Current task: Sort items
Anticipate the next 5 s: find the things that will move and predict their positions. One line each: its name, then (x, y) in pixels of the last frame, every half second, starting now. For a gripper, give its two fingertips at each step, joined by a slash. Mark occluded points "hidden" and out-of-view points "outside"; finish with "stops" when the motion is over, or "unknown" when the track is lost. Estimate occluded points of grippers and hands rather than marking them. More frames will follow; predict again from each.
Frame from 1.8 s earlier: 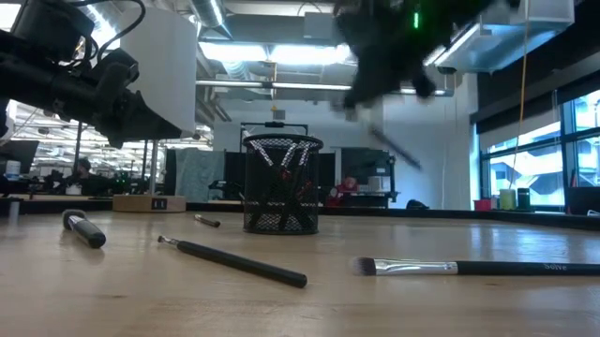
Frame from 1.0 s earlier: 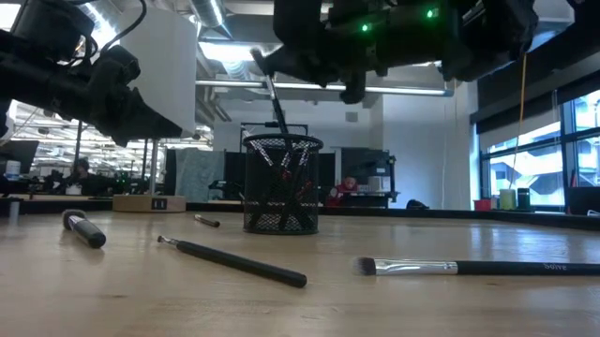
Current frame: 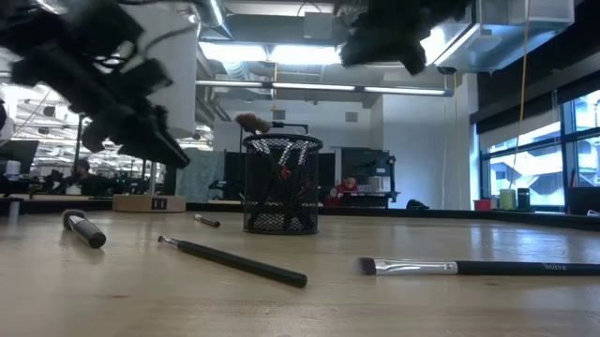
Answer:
small slim makeup brush: (207, 221) (207, 221) (204, 220) (214, 217) (223, 173) (230, 104) (253, 92) (273, 118) (282, 174) (283, 186) (283, 186)
robot's left gripper: (190, 163)/(186, 167) (203, 196)/(193, 201) (204, 216)/(193, 221) (190, 226)/(190, 226) (190, 169)/(190, 169) (220, 81)/(220, 81) (248, 54)/(248, 54) (269, 98)/(269, 98) (280, 89)/(275, 98) (289, 31)/(286, 39) (117, 137)/(96, 134)
robot's right gripper: (339, 55)/(343, 64) (351, 86)/(354, 92) (357, 95)/(360, 100) (357, 95)/(360, 100) (361, 98)/(367, 99) (371, 81)/(377, 83) (379, 87)/(386, 88) (379, 88)/(385, 89) (379, 91)/(385, 92) (378, 88)/(384, 90) (382, 83)/(387, 88)

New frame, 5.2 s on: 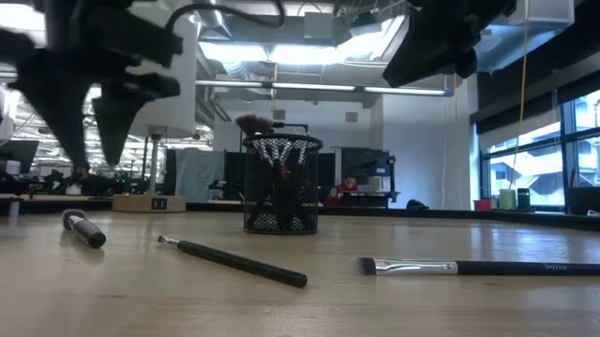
thick round-headed makeup brush: (83, 228) (83, 228) (85, 228) (93, 226) (100, 224) (127, 193) (153, 163) (180, 132) (237, 93) (262, 101) (270, 132)
robot's left gripper: (111, 166)/(81, 168) (77, 206)/(42, 211) (78, 220)/(62, 223) (86, 200)/(86, 200) (119, 145)/(116, 145) (84, 208)/(41, 217) (70, 224)/(51, 229) (159, 131)/(157, 132) (242, 31)/(241, 32) (248, 83)/(246, 85) (255, 71)/(240, 86)
robot's right gripper: (385, 78)/(391, 84) (394, 69)/(398, 77) (396, 70)/(400, 78) (396, 69)/(400, 77) (396, 61)/(399, 68) (390, 55)/(394, 63) (382, 58)/(386, 65) (382, 52)/(387, 59) stops

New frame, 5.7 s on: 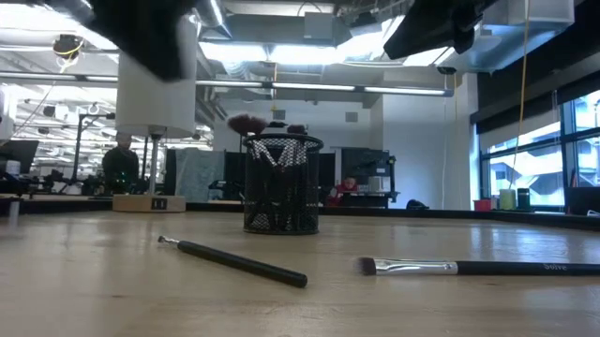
thick round-headed makeup brush: hidden hidden hidden hidden hidden (1, 222) (2, 222) (3, 218) (32, 178) (145, 90) (217, 79)
robot's left gripper: (185, 80)/(171, 83) outside outside outside outside outside (4, 199)/outside outside (15, 201)/(14, 202) (160, 85)/(159, 85) (227, 45)/(226, 46)
robot's right gripper: (386, 50)/(390, 56) (386, 46)/(389, 53) (385, 45)/(388, 52) (381, 39)/(384, 46) (381, 39)/(385, 47) (381, 39)/(385, 47) (384, 43)/(387, 50) (384, 43)/(387, 50) (384, 43)/(387, 50) (384, 43)/(387, 51) (387, 48)/(390, 55)

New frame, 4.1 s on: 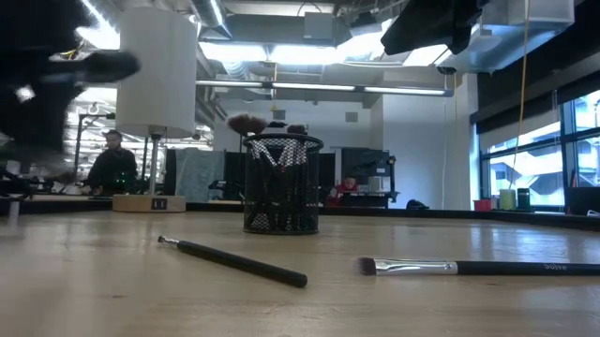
thick round-headed makeup brush: (39, 168) (172, 70) (229, 81) (276, 103) (283, 173) stops
robot's left gripper: (59, 178)/(58, 178) (181, 62)/(181, 62) (237, 46)/(237, 46) (265, 69)/(265, 70) (273, 83)/(265, 91) (266, 43)/(261, 58) (198, 113)/(174, 112) (192, 187)/(165, 188) (176, 216)/(156, 220) (168, 225)/(149, 230) (171, 253)/(150, 261)
robot's right gripper: (384, 43)/(387, 50) (384, 44)/(387, 51) (387, 49)/(391, 56) (392, 56)/(396, 63) stops

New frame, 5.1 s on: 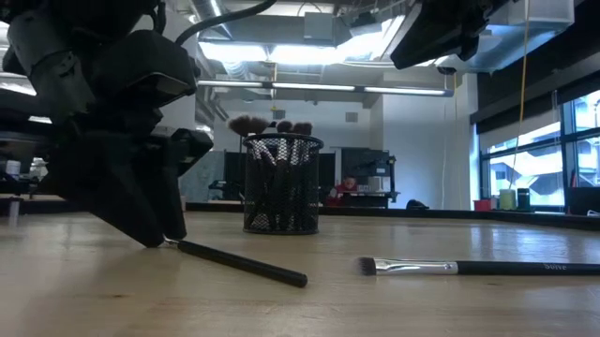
thin fine-tipped black brush: (233, 261) (252, 216) (270, 170) (307, 91) (309, 90) (284, 111) (261, 133) (268, 159) (269, 165) (269, 165) hidden
robot's left gripper: (166, 256)/(144, 263) (153, 261)/(150, 262) (161, 240)/(161, 240) (257, 66)/(256, 67) (256, 73)/(256, 73) (248, 81)/(248, 81) (221, 90)/(220, 90) (232, 79)/(219, 89) (302, 5)/(294, 1) (359, 176)/(363, 182) (366, 276)/(375, 295)
robot's right gripper: (393, 59)/(397, 65) (393, 59)/(397, 65) (393, 59)/(397, 66) (395, 63)/(399, 69) (397, 67)/(400, 73) (397, 68)/(400, 73) (393, 72)/(397, 78) stops

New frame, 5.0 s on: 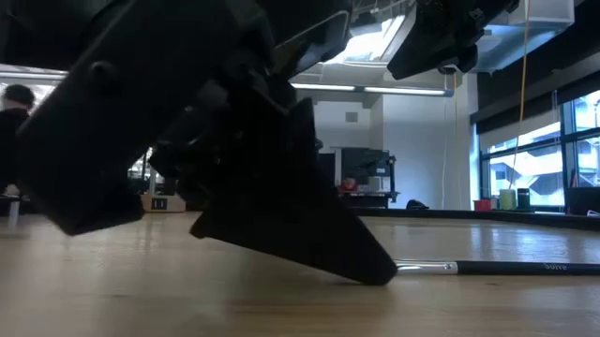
black and silver Solve eyeshadow brush: (483, 268) (443, 212) (328, 99) (253, 87) (237, 153) (194, 204) (165, 221) stops
robot's left gripper: (366, 276)/(375, 295) (330, 299)/(329, 300) (272, 34)/(272, 35) (180, 69)/(180, 70) (204, 68)/(200, 71) (226, 66)/(218, 73) (175, 173)/(166, 177) (201, 205)/(194, 209) (206, 210)/(194, 218) (215, 230)/(207, 237) (203, 228)/(198, 233)

